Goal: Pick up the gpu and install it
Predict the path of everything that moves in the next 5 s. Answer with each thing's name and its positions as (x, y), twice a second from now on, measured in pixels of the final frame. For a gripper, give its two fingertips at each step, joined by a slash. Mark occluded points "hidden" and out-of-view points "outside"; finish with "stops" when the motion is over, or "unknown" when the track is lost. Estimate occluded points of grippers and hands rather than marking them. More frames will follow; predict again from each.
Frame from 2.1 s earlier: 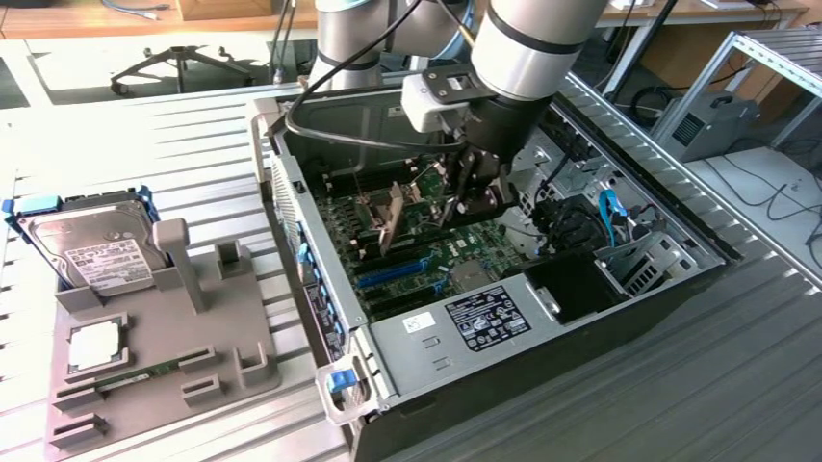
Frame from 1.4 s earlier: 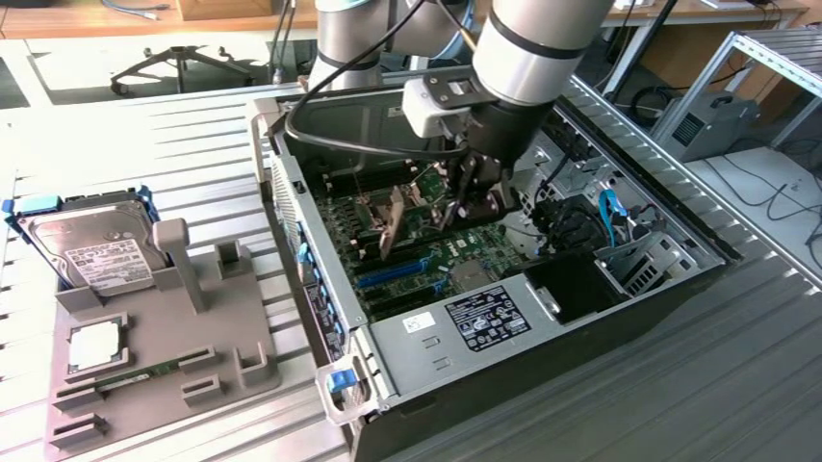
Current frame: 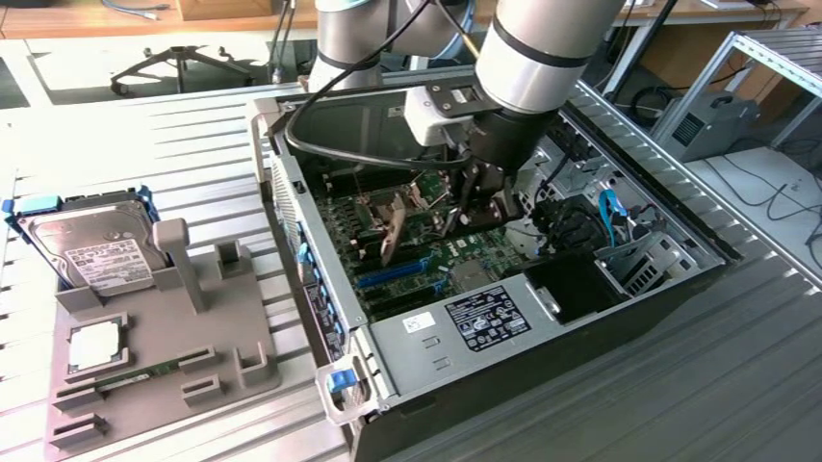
black graphics card with metal bracket: (453, 225) (454, 227) (455, 230) (456, 234) (456, 236) (457, 238) (457, 240) (456, 241) (451, 241) (446, 240) (441, 240)
gripper: (452, 213)/(458, 225) (453, 217)/(460, 229) (454, 219)/(460, 231) (455, 221)/(461, 233) (455, 224)/(462, 236) (455, 226)/(462, 238) (456, 228)/(462, 240) (456, 230)/(463, 242) (455, 231)/(462, 243) (451, 230)/(457, 243) (444, 228)/(450, 240)

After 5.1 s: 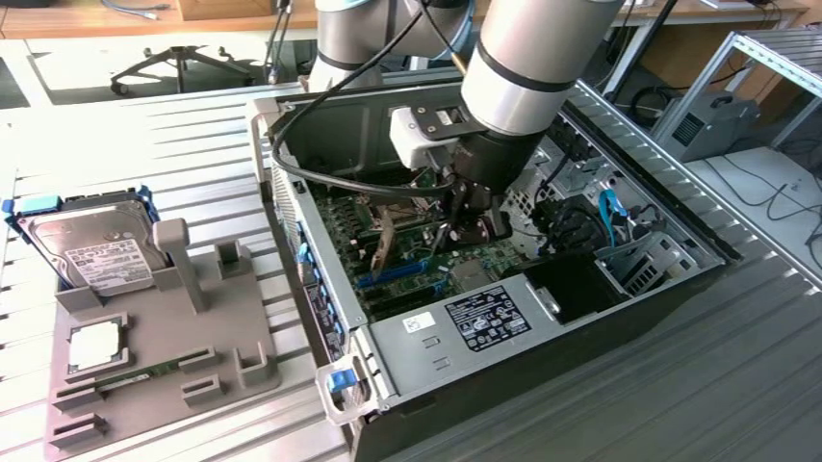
black graphics card with metal bracket: (441, 240) (428, 237) (405, 231) (400, 231) (397, 234) (394, 237) stops
gripper: (443, 228)/(449, 240) (435, 232)/(441, 244) (406, 223)/(411, 235) (402, 225)/(407, 236) (397, 227)/(402, 239) (395, 230)/(400, 241) (394, 233)/(399, 244) (393, 234)/(398, 246) (390, 235)/(395, 247) stops

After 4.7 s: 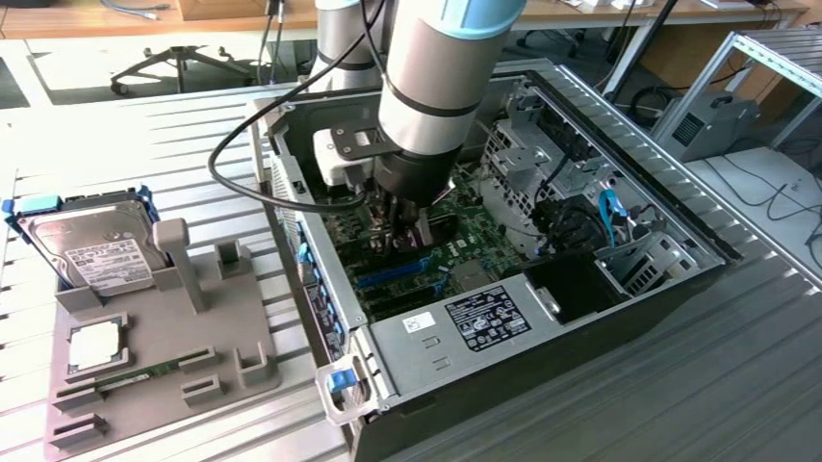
black graphics card with metal bracket: (390, 241) (392, 240) (393, 238) (394, 236) (397, 237) (401, 237) (405, 238) (409, 240) (410, 243) stops
gripper: (386, 237)/(391, 249) (384, 238)/(389, 250) (387, 234)/(392, 246) (397, 230)/(402, 242) (409, 227)/(414, 239) (418, 225)/(423, 236) (413, 226)/(418, 238) (408, 230)/(413, 241) (412, 239)/(418, 250) stops

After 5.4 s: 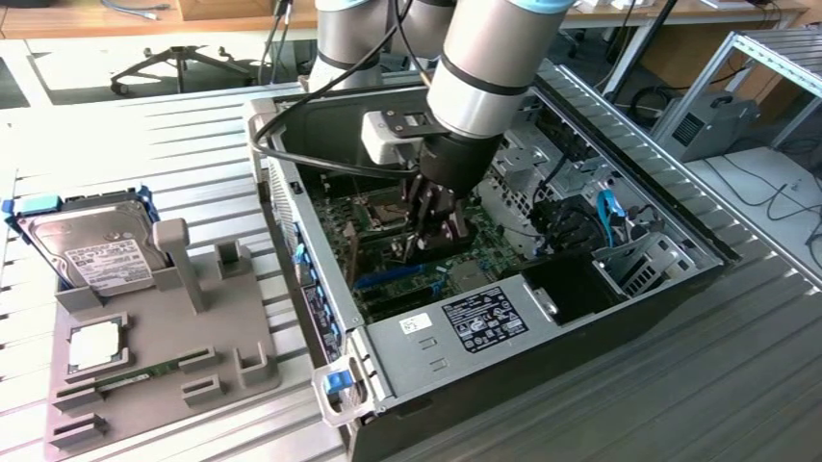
black graphics card with metal bracket: (412, 250) (411, 252) (407, 253) (402, 253) (397, 253) stops
gripper: (411, 241)/(417, 252) (410, 244)/(415, 255) (407, 245)/(412, 256) (401, 244)/(406, 255) (392, 247)/(397, 258) (391, 246)/(396, 257) stops

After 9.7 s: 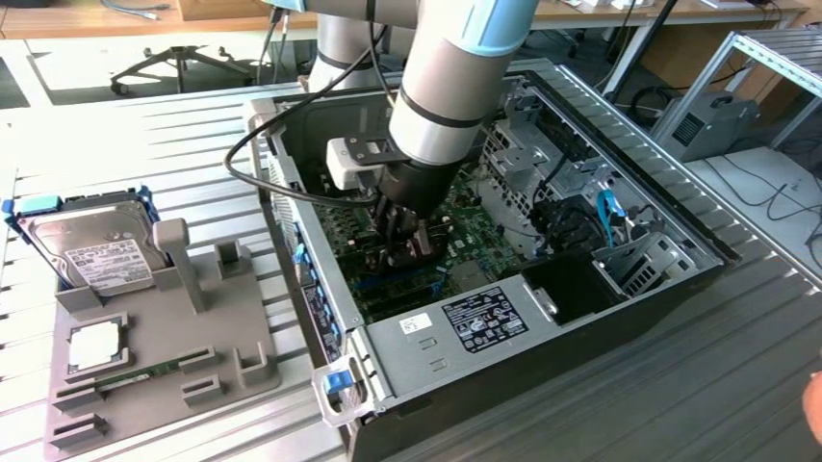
gripper: (381, 252)/(388, 266) (380, 248)/(389, 269) (382, 236)/(391, 257) (382, 227)/(391, 247) (392, 230)/(393, 233) (405, 225)/(405, 225) (406, 225)/(406, 225) (406, 225)/(406, 225) (408, 229)/(408, 230) (410, 235)/(410, 235) (415, 234)/(415, 235)

